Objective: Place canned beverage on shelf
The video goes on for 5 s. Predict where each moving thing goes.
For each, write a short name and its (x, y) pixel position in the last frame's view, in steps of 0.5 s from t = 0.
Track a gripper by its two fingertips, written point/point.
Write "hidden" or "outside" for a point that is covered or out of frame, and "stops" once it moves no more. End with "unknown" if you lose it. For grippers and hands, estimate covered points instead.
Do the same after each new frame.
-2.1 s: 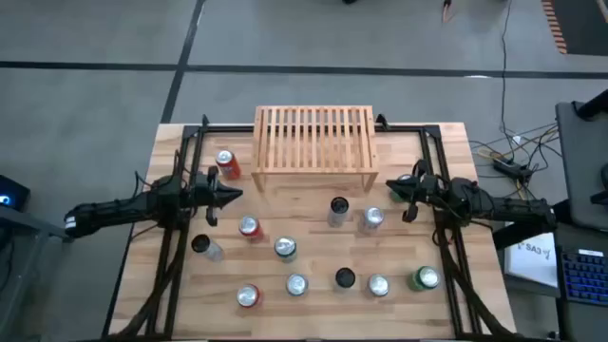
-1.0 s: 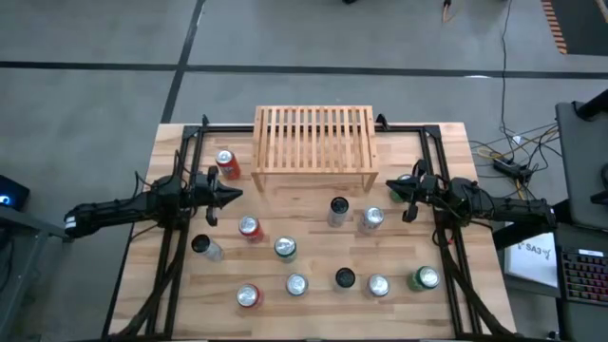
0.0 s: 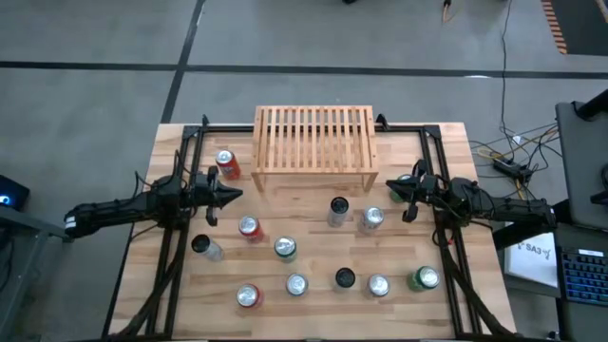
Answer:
robot's left gripper: (243, 193)/(243, 193) (229, 178)/(229, 178) (222, 169)/(222, 170) (230, 168)/(230, 168) (251, 180)/(251, 180) (251, 207)/(251, 207) (250, 224)/(250, 224) (247, 225)/(247, 225) (248, 230)/(248, 237) (250, 219)/(251, 239) (250, 210)/(253, 230)
robot's right gripper: (382, 185)/(382, 185) (384, 180)/(384, 180) (392, 172)/(392, 172) (386, 168)/(386, 168) (363, 168)/(363, 168) (357, 171)/(357, 171) stops

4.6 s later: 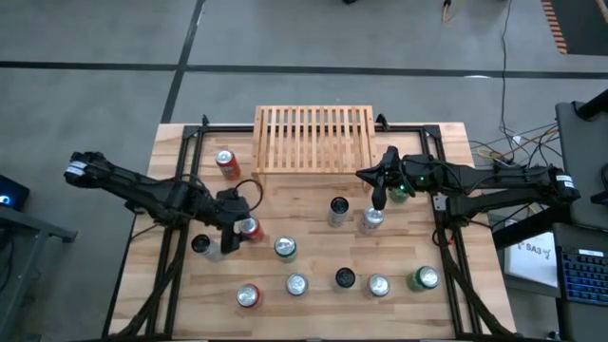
red soda can: (251, 229) (251, 229) (251, 229) (251, 229) (251, 229) (251, 229) (251, 229) (250, 228) (263, 213) (272, 175) (273, 147)
robot's left gripper: (249, 218)/(250, 237) (250, 210)/(253, 231) (249, 211)/(252, 235) (249, 214)/(252, 236) (249, 215)/(252, 236) (249, 216)/(252, 238) (250, 218)/(253, 236) (249, 216)/(252, 234) (262, 197)/(263, 218) (264, 154)/(270, 175) (266, 132)/(270, 154)

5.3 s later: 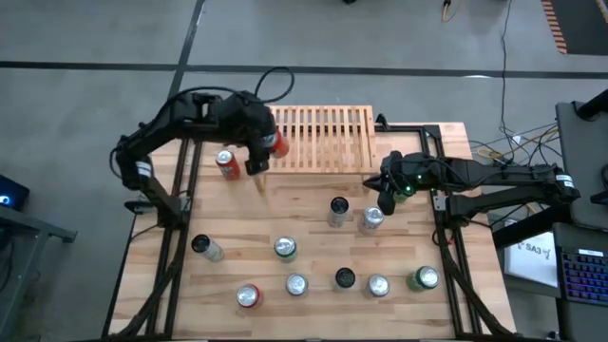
red soda can: (275, 143) (284, 143) (292, 139) (294, 136) (295, 134) (294, 135) stops
robot's left gripper: (269, 127)/(273, 149) (281, 130)/(285, 149) (286, 124)/(293, 141) (286, 122)/(293, 139) (290, 120)/(297, 136) (288, 122)/(295, 139) stops

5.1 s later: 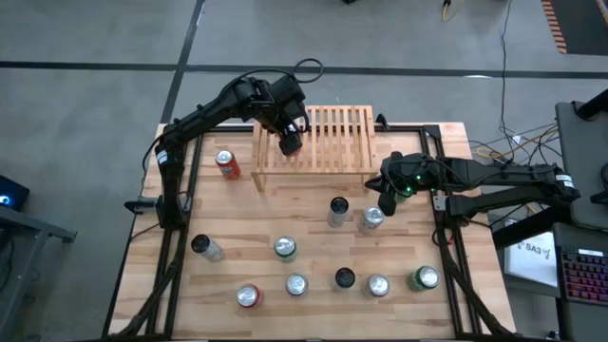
robot's left gripper: (286, 125)/(294, 141) (287, 124)/(294, 140) (287, 123)/(295, 141) (285, 119)/(295, 142) (276, 106)/(286, 128) (274, 145)/(275, 154) (278, 179)/(279, 181) (281, 183)/(281, 185) (280, 178)/(281, 180) (281, 183)/(280, 186) (285, 167)/(285, 170)
robot's right gripper: (364, 185)/(364, 185) (364, 185)/(364, 185) (364, 185)/(364, 185) (364, 185)/(364, 185) (361, 182)/(361, 182) (347, 180)/(347, 180) (332, 179)/(332, 179) (317, 177)/(317, 177) (317, 159)/(317, 159) stops

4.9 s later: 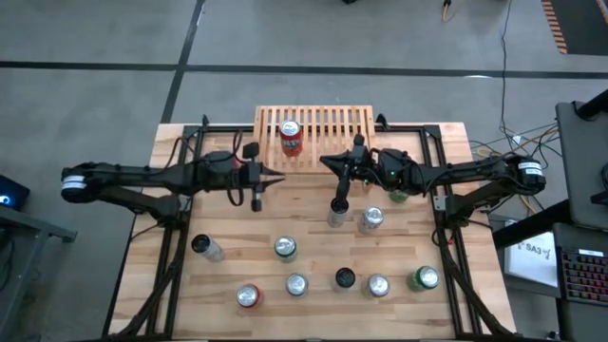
red soda can: (292, 139) (292, 139) (292, 139) (291, 137) (291, 133) (291, 129) (292, 127) stops
robot's left gripper: (285, 173)/(285, 175) (289, 160)/(289, 162) (294, 156)/(295, 158) (291, 148)/(292, 150) (290, 143)/(290, 145) (288, 139)/(289, 141) (291, 140)/(292, 142) (290, 135)/(291, 137) (282, 136)/(283, 138) (259, 142)/(260, 144) (241, 149)/(241, 152)
robot's right gripper: (319, 158)/(319, 158) (319, 158)/(319, 158) (320, 159)/(320, 159) (320, 158)/(320, 158) (320, 158)/(320, 158) (320, 158)/(320, 158) (320, 158)/(320, 158) (320, 158)/(320, 158) (319, 156)/(320, 156) (307, 155)/(307, 155) (280, 153)/(280, 153)

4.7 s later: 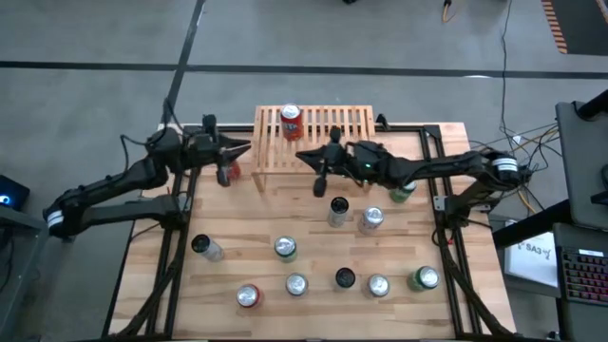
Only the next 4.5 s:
robot's left gripper: (250, 143)/(250, 146) (240, 154)/(241, 157) (244, 157)/(244, 159) stops
robot's right gripper: (294, 153)/(294, 153) (278, 153)/(278, 153) (285, 150)/(286, 150) (291, 135)/(291, 135) (293, 130)/(293, 130) (295, 126)/(295, 126) (290, 131)/(290, 131) (293, 121)/(293, 121) stops

